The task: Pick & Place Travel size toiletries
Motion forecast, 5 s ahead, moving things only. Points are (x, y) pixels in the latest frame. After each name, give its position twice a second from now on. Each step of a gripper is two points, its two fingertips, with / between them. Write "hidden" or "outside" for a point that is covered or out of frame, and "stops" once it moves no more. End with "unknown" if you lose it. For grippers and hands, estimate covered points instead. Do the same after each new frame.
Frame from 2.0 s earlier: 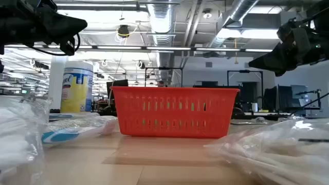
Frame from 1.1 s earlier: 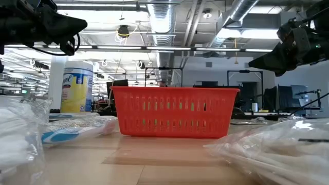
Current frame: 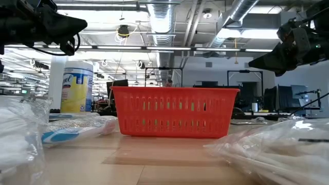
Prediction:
robot's left gripper: (87, 24)/(87, 24) (87, 24)/(87, 24) (87, 24)/(87, 24) (85, 9)/(85, 8) (84, 2)/(83, 1) (84, 2)/(83, 1) (84, 1)/(83, 0) (84, 1)/(83, 0) outside outside outside

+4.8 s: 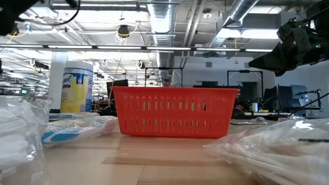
robot's right gripper: (248, 65)/(248, 65) (248, 65)/(248, 65) (248, 65)/(248, 65) (248, 65)/(248, 65) (248, 65)/(248, 65) (248, 31)/(248, 31) outside outside/(319, 7) outside outside outside

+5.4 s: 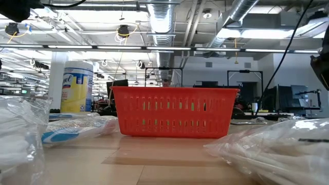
small clear bag of white toiletries: hidden hidden hidden (297, 81) (268, 55) hidden hidden hidden hidden hidden hidden
robot's right gripper: outside outside outside (327, 50)/(327, 50) (264, 6)/(264, 6) outside outside outside outside outside outside

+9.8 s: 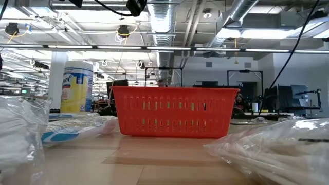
small clear bag of white toiletries: hidden hidden hidden hidden (171, 11) (173, 5) (175, 21) (177, 58) (173, 79) (180, 91) hidden
robot's left gripper: outside outside outside (148, 4)/outside (139, 0)/outside (142, 3)/outside outside stops
robot's right gripper: outside outside outside outside outside outside (182, 15)/(182, 15) (180, 60)/(180, 60) (169, 76)/(169, 76) (183, 83)/(183, 83) (188, 88)/(188, 88)

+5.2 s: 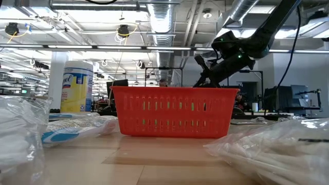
robot's right gripper: (189, 91)/(189, 91) (192, 95)/(192, 95) (191, 94)/(193, 96) (189, 90)/(195, 97) (188, 67)/(193, 76) (184, 86)/(184, 86) (184, 97)/(184, 97) (179, 81)/(179, 81) (191, 59)/(191, 59) (208, 61)/(208, 61) (226, 73)/(226, 73)

